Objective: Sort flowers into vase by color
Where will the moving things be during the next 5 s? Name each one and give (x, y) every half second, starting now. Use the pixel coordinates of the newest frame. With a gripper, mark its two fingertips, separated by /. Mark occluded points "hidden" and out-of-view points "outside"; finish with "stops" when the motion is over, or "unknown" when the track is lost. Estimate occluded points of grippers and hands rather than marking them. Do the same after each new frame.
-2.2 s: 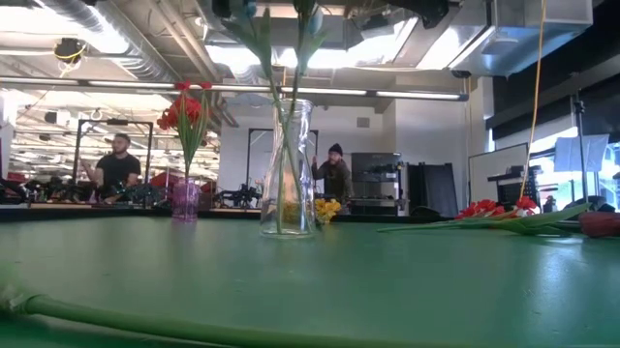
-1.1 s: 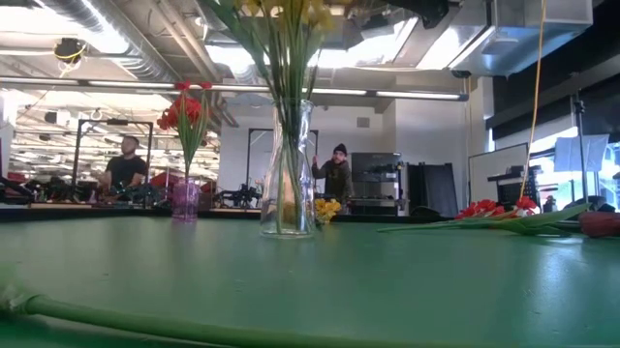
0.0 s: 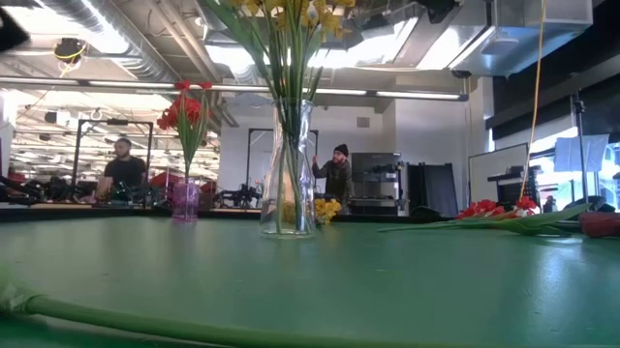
dark red tulip: (121, 320) (145, 272) (118, 188) (50, 16) hidden hidden hidden hidden hidden hidden hidden

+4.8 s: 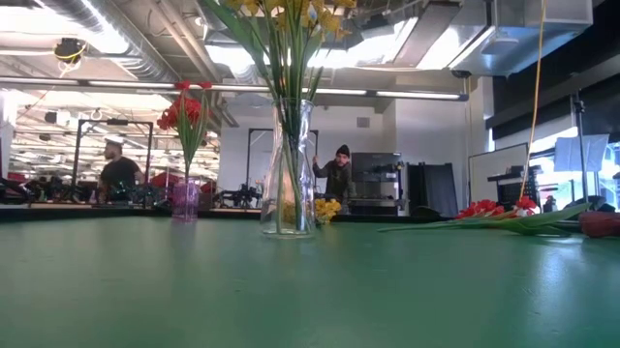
dark red tulip: hidden hidden hidden hidden hidden hidden hidden hidden hidden (201, 35) (196, 61)
robot's left gripper: outside outside outside outside outside outside outside outside outside (200, 10)/(200, 10) (200, 75)/(200, 75)
robot's right gripper: outside outside outside outside outside outside outside outside outside outside outside/(374, 8)

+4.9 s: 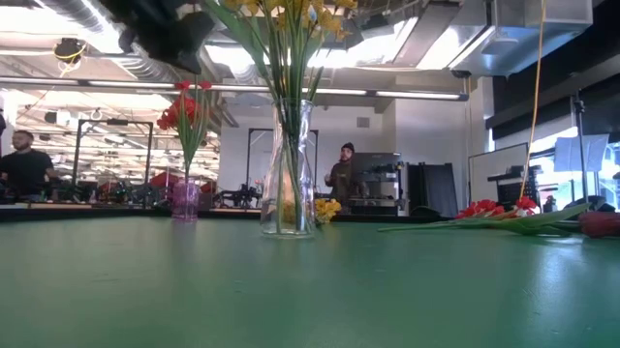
dark red tulip: (197, 58) (194, 73) (191, 89) (189, 104) (187, 105) (185, 106) (197, 111) stops
robot's left gripper: (199, 71)/(199, 71) (196, 90)/(196, 90) (204, 91)/(204, 91) (190, 105)/(194, 105) (173, 106)/(190, 108) (138, 97)/(155, 98) (123, 93)/(138, 87) outside outside outside outside
robot's right gripper: outside/(375, 1) outside/(391, 7) (427, 45)/(426, 56) (425, 43)/(425, 54) (425, 43)/(425, 54) (425, 43)/(425, 54) (430, 54)/(430, 64) (451, 109)/(453, 115) (526, 176)/(522, 177) (533, 207)/(530, 202) (537, 226)/(535, 224)

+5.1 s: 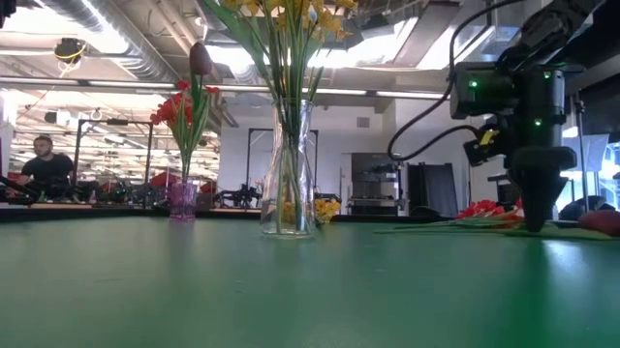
red tulip: (535, 229) (535, 225) (535, 225) (541, 227) (530, 207) (475, 119) (431, 72) (389, 52) (339, 15) (315, 10) hidden
robot's right gripper: (536, 226)/(534, 225) (517, 193)/(517, 193) (505, 191)/(502, 192) (549, 231)/(544, 226) (527, 199)/(527, 198) (467, 110)/(467, 110) (426, 65)/(426, 65) (384, 49)/(384, 49) outside outside outside

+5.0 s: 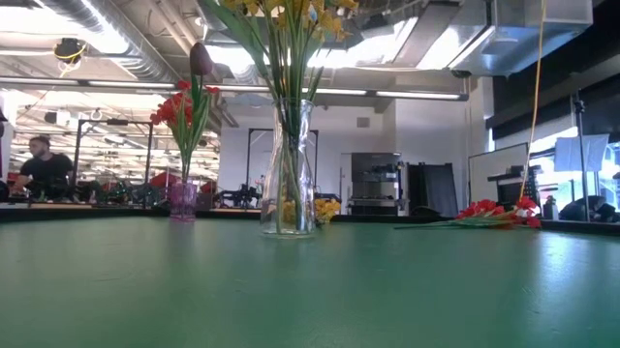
red tulip: hidden hidden hidden hidden (225, 24) (214, 35) (201, 48) (195, 73) (196, 98) (197, 109) (200, 119)
robot's left gripper: outside outside outside outside outside outside (200, 47)/(200, 47) (201, 77)/(201, 77) (206, 93)/(206, 93) (206, 102)/(207, 102) (193, 125)/(204, 123)
robot's right gripper: outside outside outside outside outside outside outside outside/(381, 3) stops

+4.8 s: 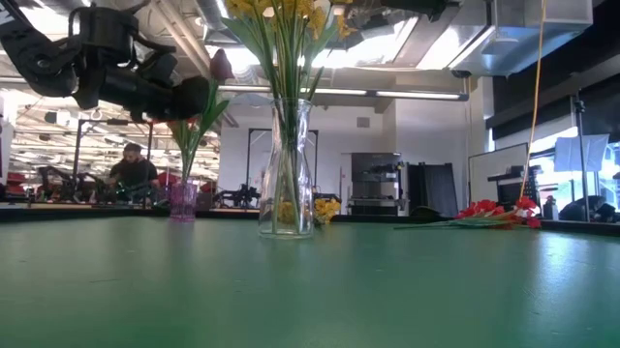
red tulip: (198, 114) (203, 126) (205, 133) stops
red flower bunch: (486, 216) (486, 216) (486, 216) (486, 216) (486, 216) (480, 218) (446, 212) (421, 172) (416, 81) (382, 29) (344, 14)
robot's left gripper: (201, 112)/(207, 111) (180, 132)/(196, 130) (173, 96)/(188, 89) (185, 32)/(193, 12) (188, 25)/(193, 2) (188, 25)/(194, 3) (190, 28)/(197, 5) (192, 24)/outside outside outside outside
robot's right gripper: outside/(381, 4) outside/(381, 4) (394, 30)/(395, 42) (437, 112)/(453, 116) (446, 196)/(468, 205) (452, 219)/(475, 228) (451, 218)/(453, 219) (420, 177)/(420, 177) (414, 54)/(414, 54) outside outside

